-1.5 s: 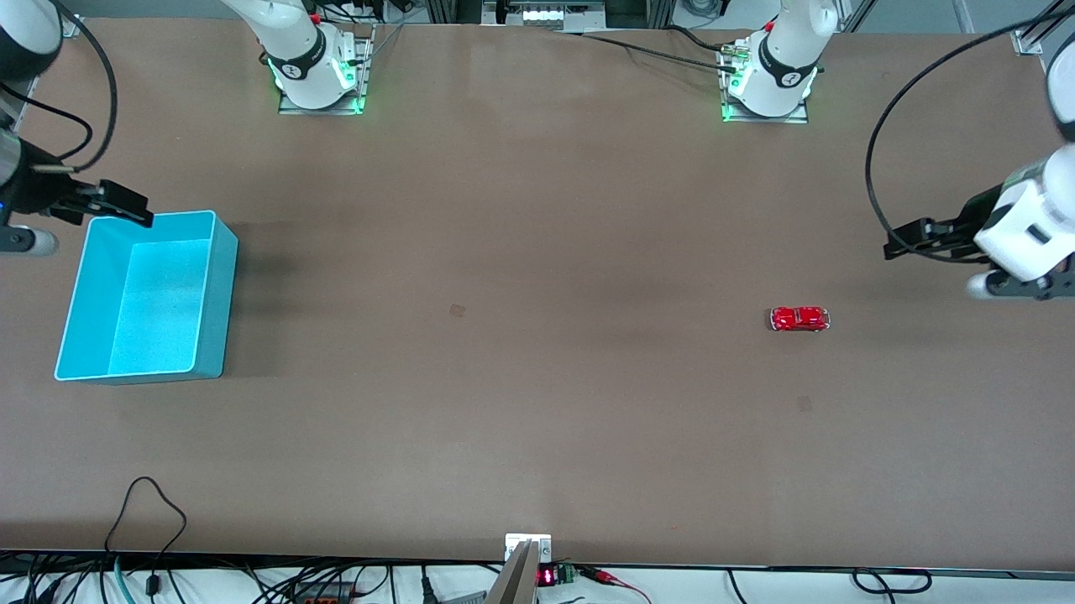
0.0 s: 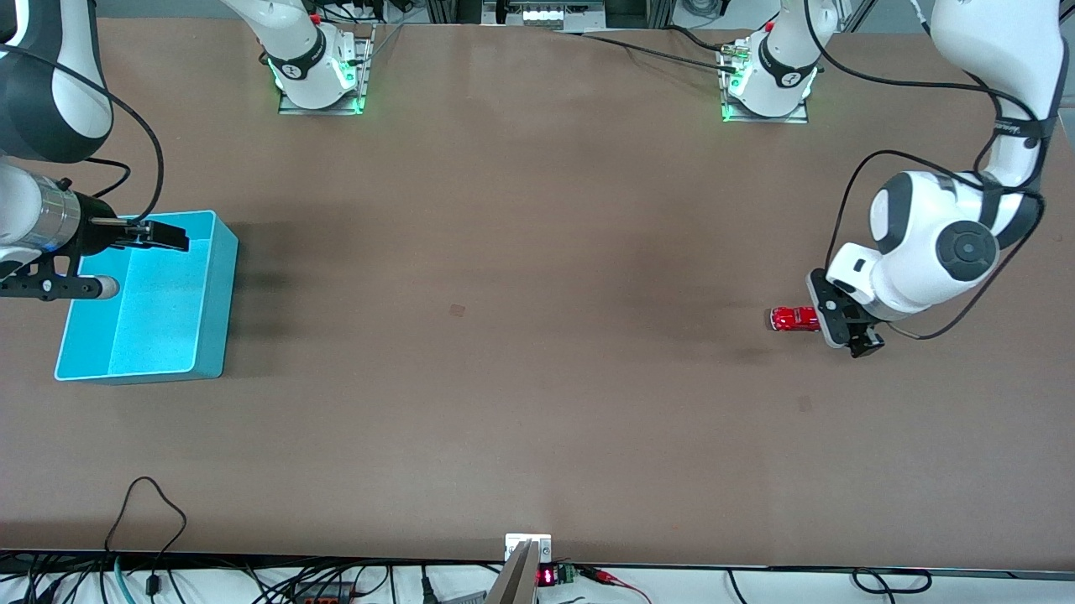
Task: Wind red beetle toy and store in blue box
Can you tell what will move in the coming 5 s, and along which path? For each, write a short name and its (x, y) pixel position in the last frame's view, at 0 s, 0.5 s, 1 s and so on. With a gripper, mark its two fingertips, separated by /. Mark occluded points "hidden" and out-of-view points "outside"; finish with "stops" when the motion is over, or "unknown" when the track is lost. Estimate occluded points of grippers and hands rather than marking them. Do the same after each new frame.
robot's left gripper: (824, 298)/(840, 343) (811, 292)/(820, 335) (802, 296)/(810, 338) (807, 297)/(815, 336) (805, 296)/(813, 333) (804, 300)/(810, 332) (803, 307)/(807, 327) stops

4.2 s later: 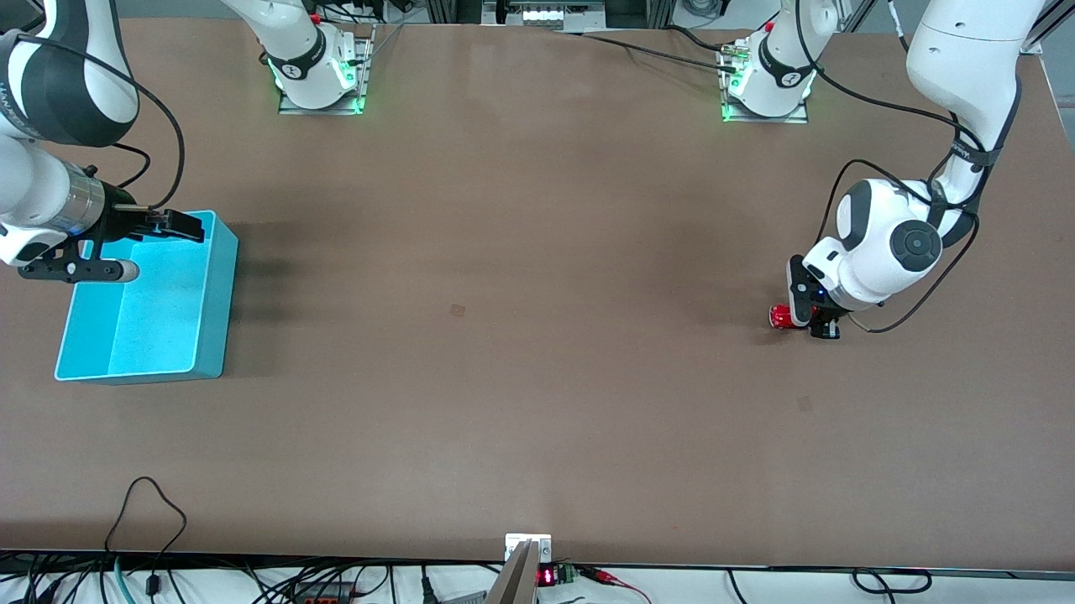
red beetle toy car: (798, 317) (798, 317) (827, 315) (857, 314) (837, 313) (774, 312) (601, 311) (425, 308) (296, 307) (262, 305) (262, 305)
robot's left gripper: (803, 307)/(806, 327) (803, 307)/(806, 327) (823, 307)/(828, 327) (863, 305)/(867, 324) (865, 297)/(869, 323) (851, 278)/(847, 325) (799, 261)/(807, 312) (785, 284)/(829, 321) (877, 308)/(938, 312) (926, 271)/(993, 268) (928, 243)/(996, 239)

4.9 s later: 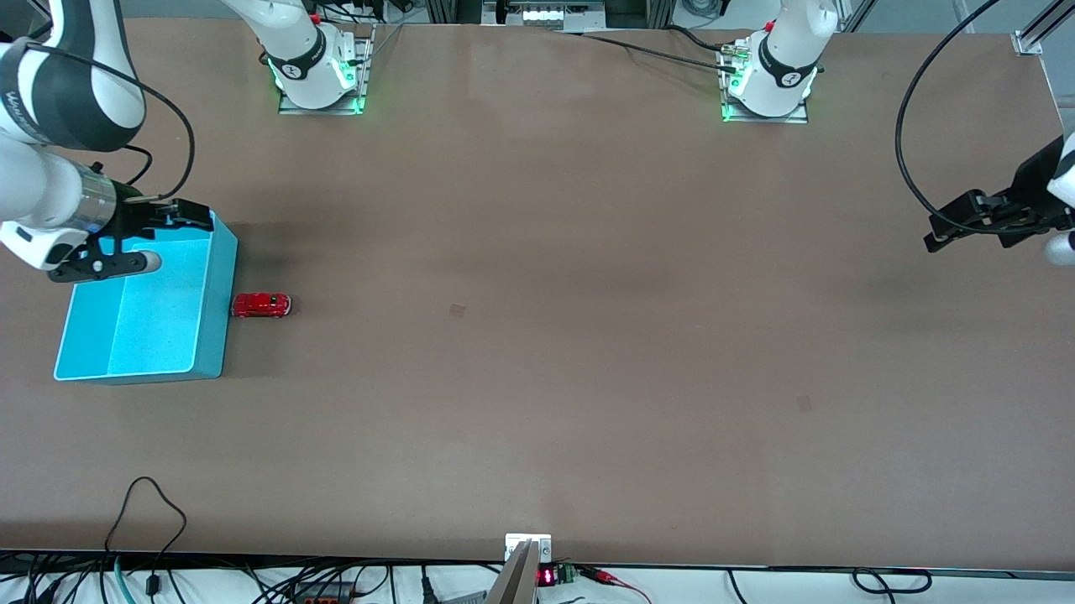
robot's left gripper: (931, 245)/(999, 241) (928, 222)/(995, 221) (927, 221)/(994, 219) stops
robot's right gripper: (155, 233)/(208, 226) (174, 238)/(220, 213) (182, 268)/(212, 227) (207, 290)/(230, 247) (225, 310)/(242, 267) (238, 320)/(252, 278) (239, 326)/(248, 284) (240, 328)/(249, 287) (248, 327)/(256, 288) (253, 328)/(260, 289) (257, 324)/(262, 296)

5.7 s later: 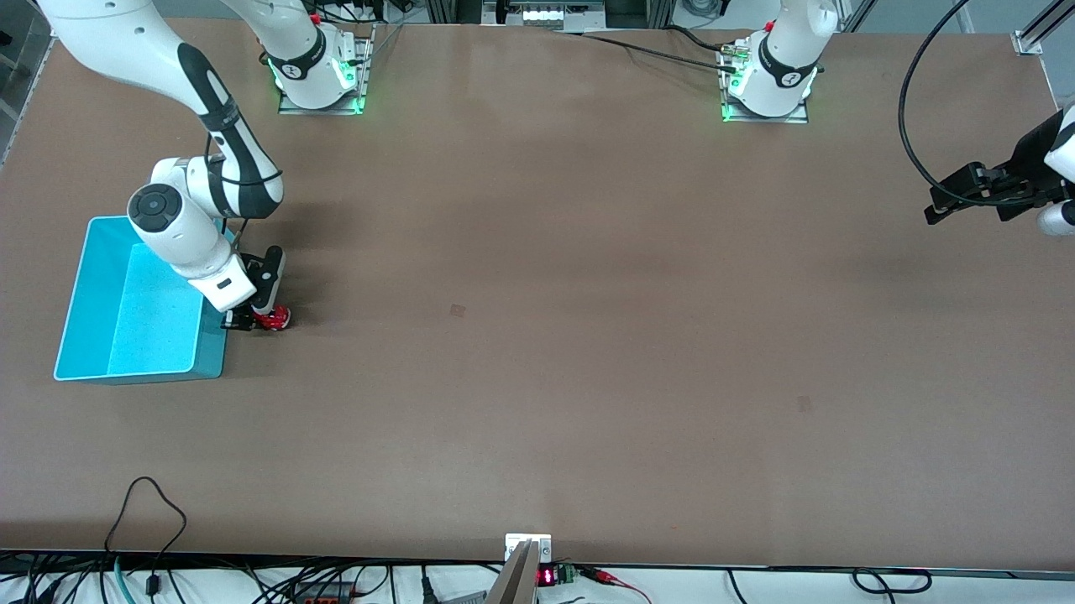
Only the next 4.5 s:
red beetle toy car: (262, 315) (249, 300) (202, 284) (170, 272) (160, 267) (169, 267) stops
robot's right gripper: (257, 326)/(263, 308) (249, 313)/(265, 296) (183, 289)/(207, 281) (148, 272)/(171, 271) (150, 266)/(171, 265) (161, 267)/(181, 265) (135, 270)/(179, 265) (69, 260)/(124, 250) (74, 231)/(139, 223) (30, 192)/(105, 185)

